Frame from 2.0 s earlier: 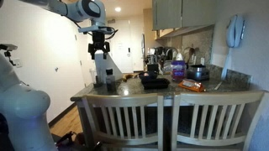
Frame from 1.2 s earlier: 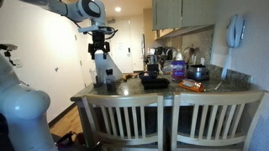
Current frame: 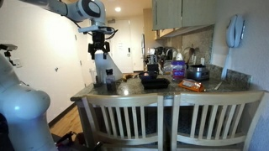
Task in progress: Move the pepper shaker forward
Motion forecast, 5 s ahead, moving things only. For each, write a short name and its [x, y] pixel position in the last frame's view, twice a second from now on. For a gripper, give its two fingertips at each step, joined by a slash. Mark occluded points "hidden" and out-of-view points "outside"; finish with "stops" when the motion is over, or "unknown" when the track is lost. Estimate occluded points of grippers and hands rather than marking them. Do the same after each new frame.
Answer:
gripper: [105, 59]/[94, 60] [105, 59]/[94, 60] [105, 59]/[94, 60] [105, 59]/[94, 60] [90, 61]/[81, 61] [81, 63]/[74, 63] [71, 68]/[67, 65] [71, 69]/[67, 66] [71, 69]/[67, 66] [71, 69]/[67, 66] [73, 67]/[69, 64]

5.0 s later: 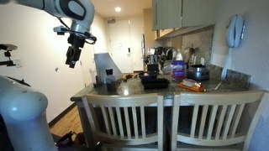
gripper: [73, 67]/[69, 64] [87, 48]/[83, 44] [96, 47]/[92, 44] [104, 51]/[101, 48] [105, 59]/[103, 58] [107, 62]/[104, 61] [108, 66]/[107, 66] [108, 65]/[107, 64] [109, 66]/[109, 64] [108, 67]/[109, 66] [108, 69]/[109, 68]

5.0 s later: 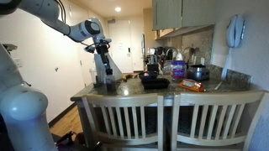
clear pepper shaker with black cap: [110, 80] [110, 80] [110, 80] [115, 72] [122, 63] [128, 54] [134, 55] [131, 54] [122, 62] [128, 59] [127, 58]
gripper: [108, 69]/[109, 68] [109, 72]/[110, 71] [109, 73]/[110, 72] [109, 73]/[110, 73] [114, 58]/[116, 56] [123, 46]/[126, 46] [131, 49]/[134, 47] [128, 49]/[128, 47] [119, 57]/[119, 56] [126, 54]/[127, 53] [125, 56]/[125, 55]

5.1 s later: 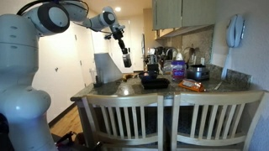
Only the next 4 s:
clear pepper shaker with black cap: [127, 58] [129, 60] [131, 63] [132, 65] [131, 68] [131, 71] [131, 73] stops
gripper: [125, 53]/[125, 52] [127, 44]/[128, 42] [130, 53]/[131, 52] [131, 60]/[132, 60] [131, 63]/[132, 62] [130, 66]/[131, 66] [129, 65]/[131, 64] [129, 48]/[131, 46] [110, 28]/[111, 29]

